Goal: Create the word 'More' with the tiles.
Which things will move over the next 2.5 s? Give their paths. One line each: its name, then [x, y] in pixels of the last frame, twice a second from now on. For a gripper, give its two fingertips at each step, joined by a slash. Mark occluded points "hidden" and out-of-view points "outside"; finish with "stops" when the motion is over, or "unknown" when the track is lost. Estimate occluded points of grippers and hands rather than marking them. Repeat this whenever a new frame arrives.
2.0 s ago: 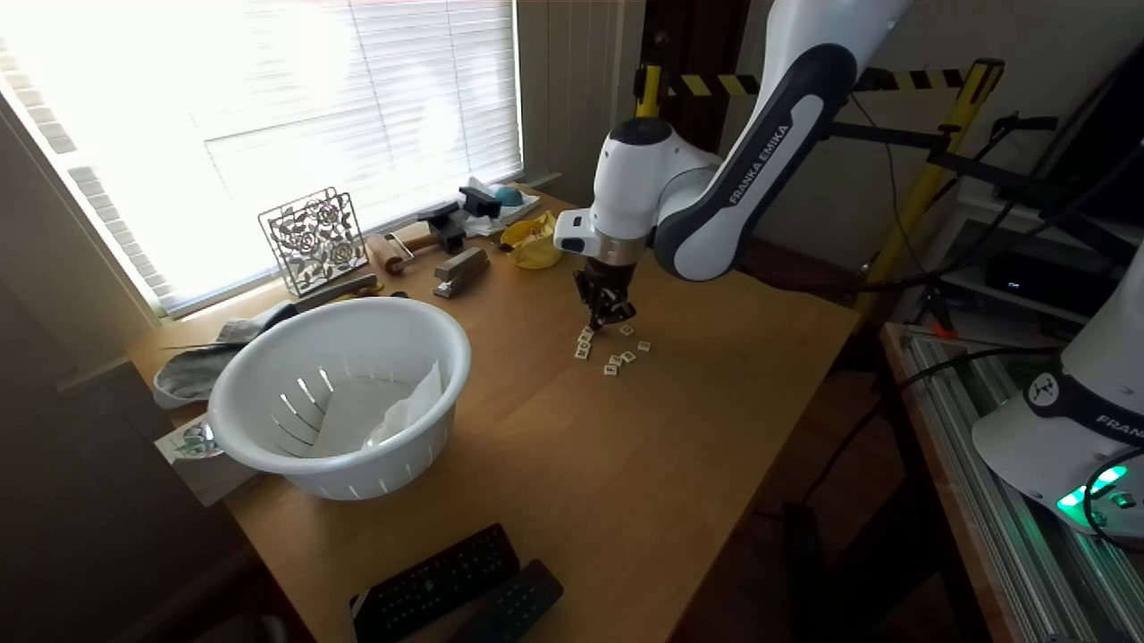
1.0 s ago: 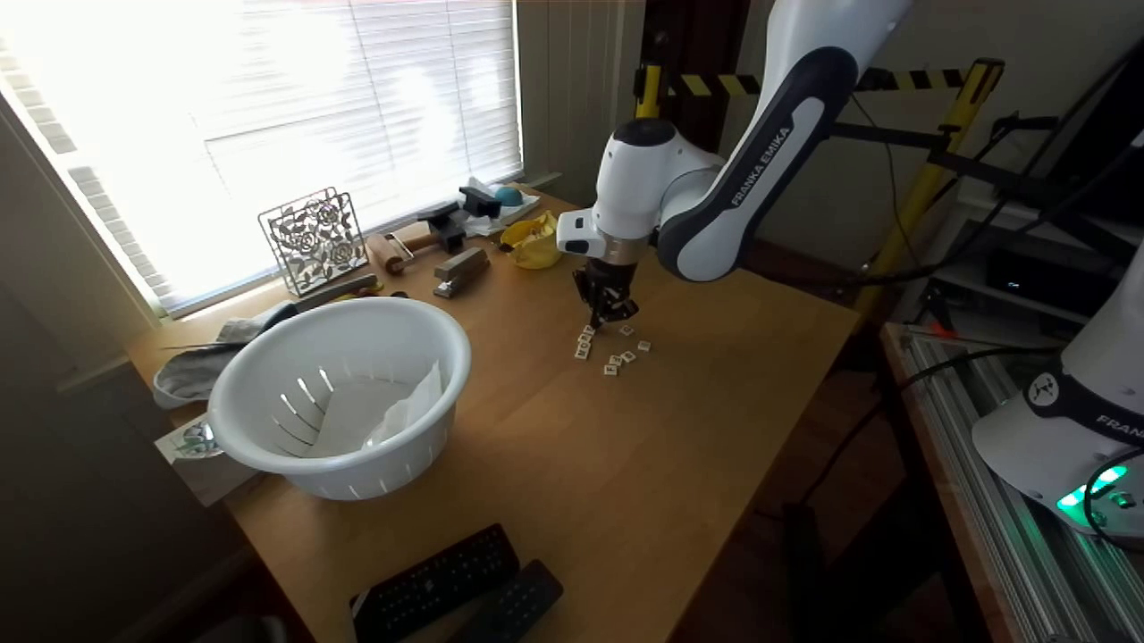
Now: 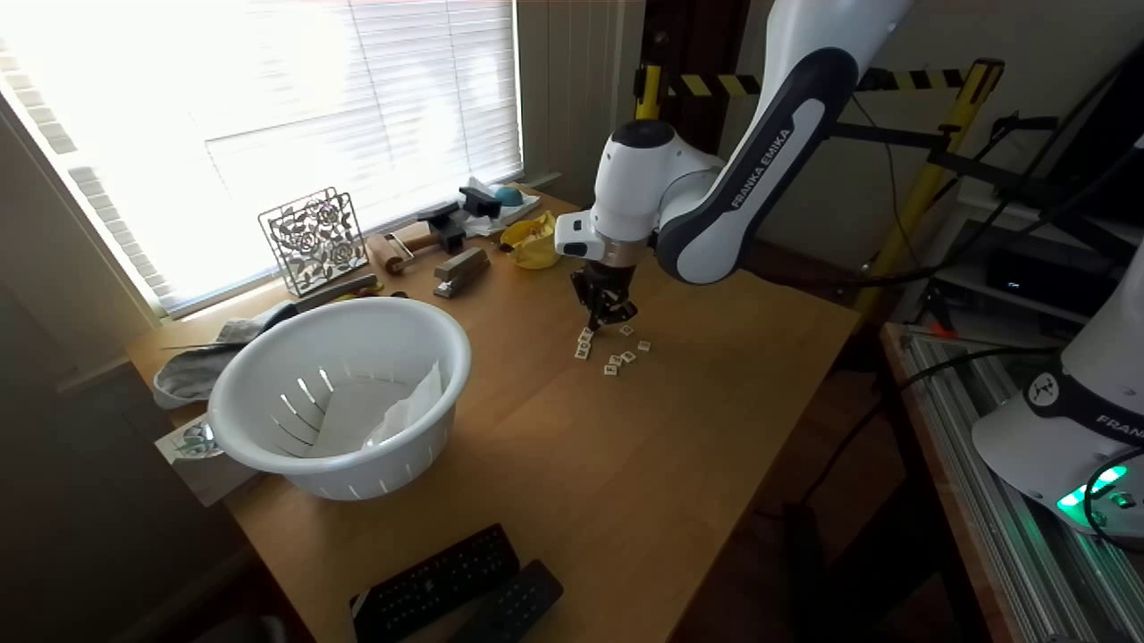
gripper: [594, 328]/[594, 328] [594, 327]/[594, 327] [596, 323]/[597, 323] [594, 322]/[595, 323] [584, 322]/[588, 329] [588, 302]/[601, 330]

